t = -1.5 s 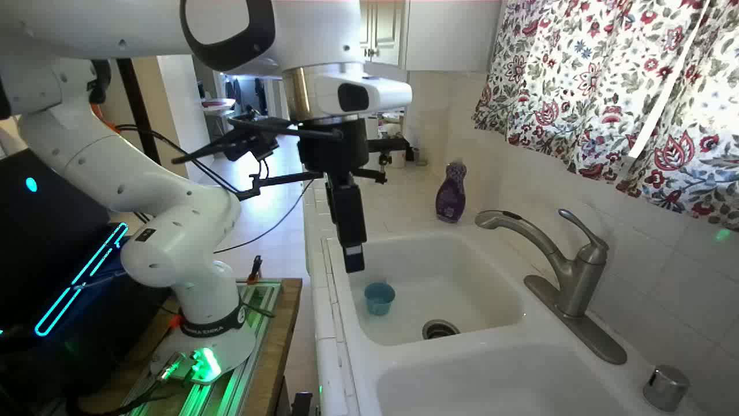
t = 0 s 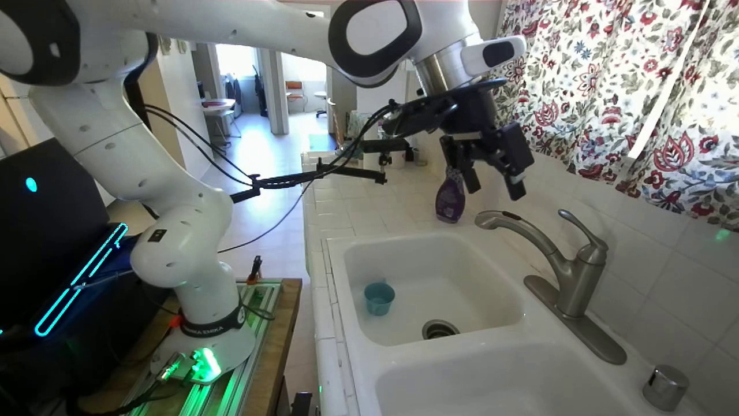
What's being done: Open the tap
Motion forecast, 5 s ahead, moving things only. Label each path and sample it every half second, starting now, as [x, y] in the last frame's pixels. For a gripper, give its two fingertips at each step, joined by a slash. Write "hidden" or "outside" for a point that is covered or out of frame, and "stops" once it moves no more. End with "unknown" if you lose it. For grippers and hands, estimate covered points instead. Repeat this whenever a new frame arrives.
gripper: [518, 198]/[478, 192] [550, 181]/[504, 184] [563, 173]/[517, 183] [563, 174]/[518, 185] [564, 189]/[520, 199] [580, 192]/[538, 206] [580, 199]/[545, 211] [581, 201]/[549, 213] [584, 206]/[559, 216] [577, 212]/[567, 216] [587, 210]/[578, 214]

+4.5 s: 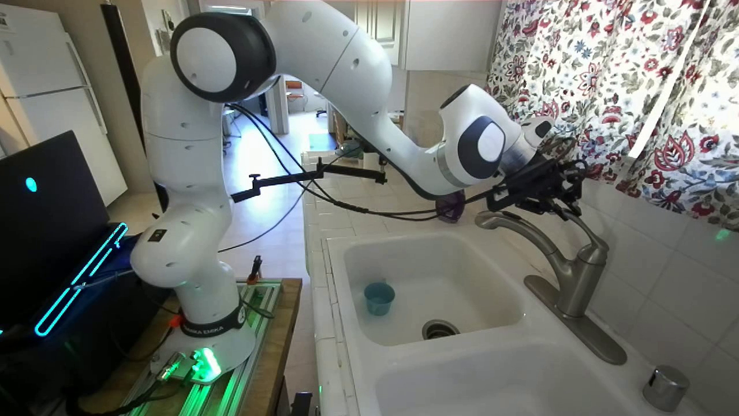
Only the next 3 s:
gripper: [577, 212]/[566, 217] [587, 210]/[578, 214] [594, 209]/[585, 212] [592, 195]/[567, 199] [559, 160]/[520, 164] [545, 131]/[504, 130] [512, 127]/[473, 114]

